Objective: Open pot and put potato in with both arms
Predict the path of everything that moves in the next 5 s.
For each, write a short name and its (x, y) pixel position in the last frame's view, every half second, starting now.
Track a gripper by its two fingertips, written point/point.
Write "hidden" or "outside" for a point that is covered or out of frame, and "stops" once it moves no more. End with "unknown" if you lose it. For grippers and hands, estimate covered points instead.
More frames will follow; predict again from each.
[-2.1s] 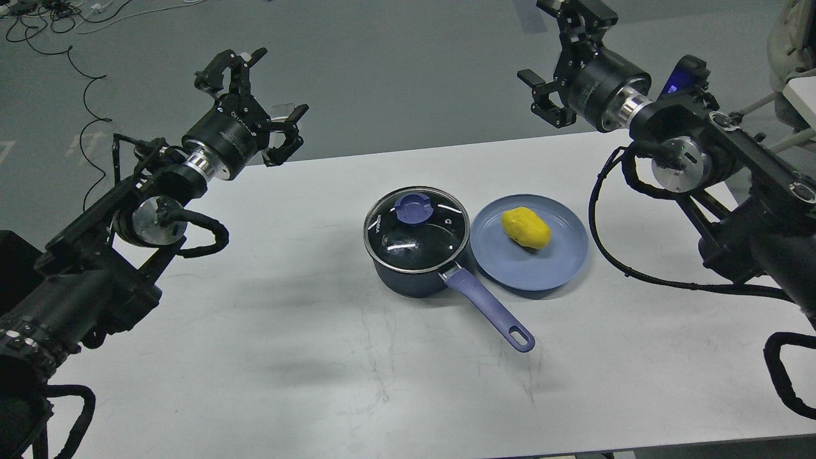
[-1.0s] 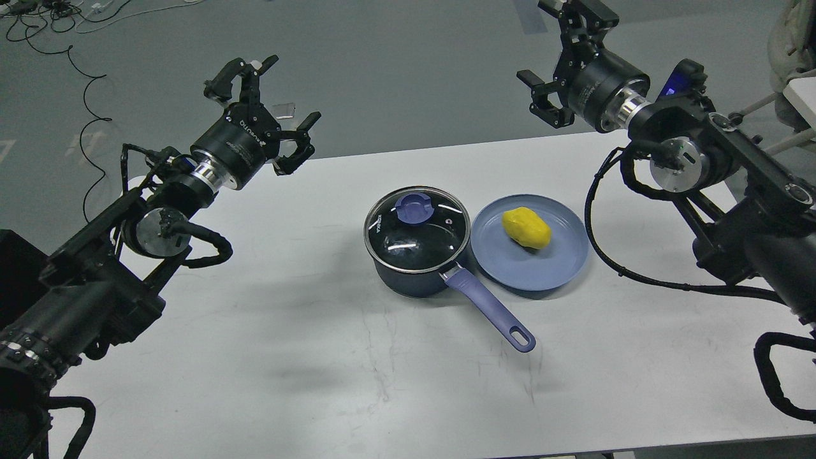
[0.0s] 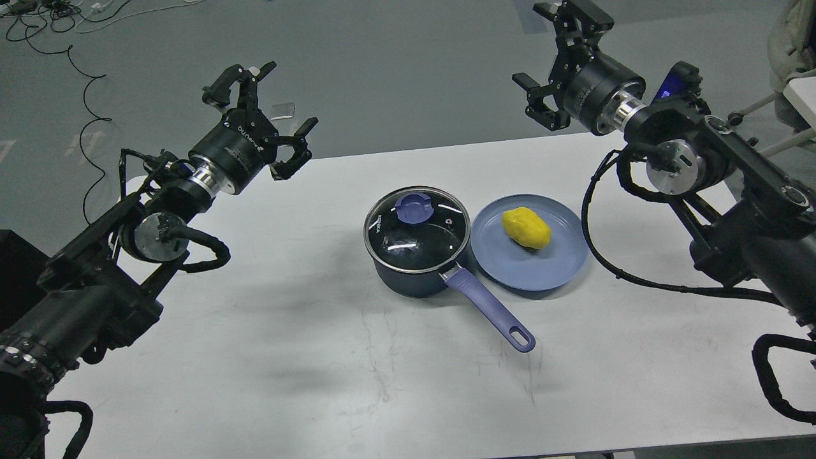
glass lid with blue knob: (417, 229) (417, 229) (417, 229) (417, 229) (417, 229) (417, 229) (417, 229) (417, 229) (411, 219) (361, 179) (262, 251)
robot's left gripper: (270, 63)/(312, 113) (268, 53)/(293, 105) (372, 99)/(338, 100) (434, 204)/(400, 164) (450, 222)/(418, 184) (447, 232)/(416, 194) (439, 218)/(406, 186) (440, 228)/(416, 202) (438, 221)/(420, 202) (369, 149)/(350, 137) (271, 242)/(254, 232)
robot's right gripper: (534, 3)/(513, 70) outside/(539, 58) (634, 46)/(601, 103) (673, 72)/(640, 126) (679, 74)/(645, 128) (681, 73)/(648, 128) (684, 72)/(651, 127) (684, 73)/(651, 128) (683, 74)/(650, 130) (679, 76)/(652, 132) (673, 75)/(646, 131)

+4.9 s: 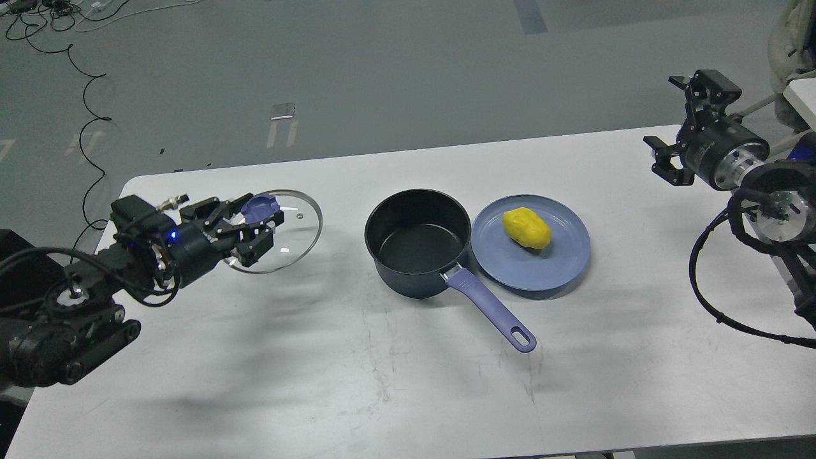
glass lid with blue knob: (273, 231) (266, 268) (279, 276) stops
yellow potato: (525, 228) (525, 228) (525, 228) (525, 228) (525, 228) (525, 228) (525, 228) (524, 227) (507, 211) (452, 174) (408, 248)
robot's left gripper: (278, 230)/(261, 220) (282, 266)/(265, 257) (297, 272)/(267, 258) (296, 266)/(259, 252) (254, 145)/(229, 162) (215, 59)/(230, 110) (192, 73)/(207, 122) (184, 83)/(198, 131) (181, 88)/(194, 135) (185, 86)/(198, 134) (185, 84)/(200, 132)
robot's right gripper: (673, 75)/(647, 131) (677, 74)/(651, 131) (678, 74)/(653, 130) (665, 73)/(645, 130) (555, 110)/(579, 146) (529, 201)/(570, 191) (508, 224)/(546, 212) (512, 233)/(536, 223) (500, 219)/(523, 210) (433, 186)/(456, 173) (389, 219)/(426, 195)

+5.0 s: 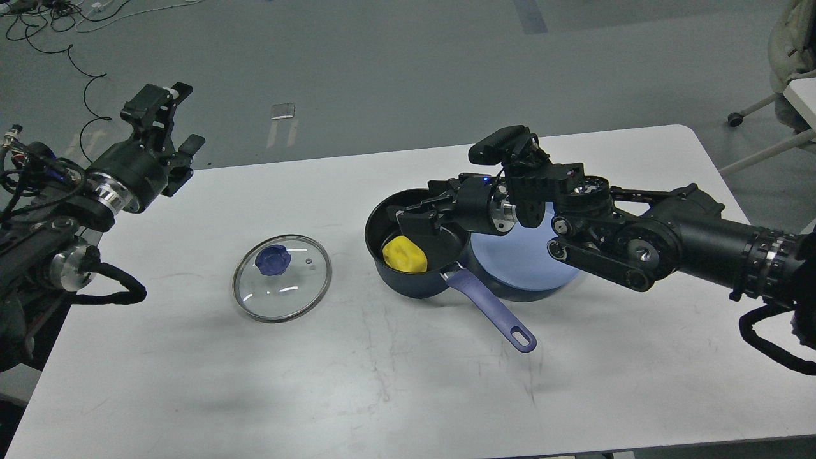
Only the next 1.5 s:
yellow potato: (404, 255) (427, 246) (437, 232) (440, 231)
robot's left gripper: (189, 83)/(204, 131) (224, 46)/(257, 99) (230, 63)/(271, 113) (221, 70)/(264, 119)
robot's right gripper: (389, 213)/(427, 191) outside/(491, 45) (556, 24)/(527, 84) (518, 39)/(500, 102)

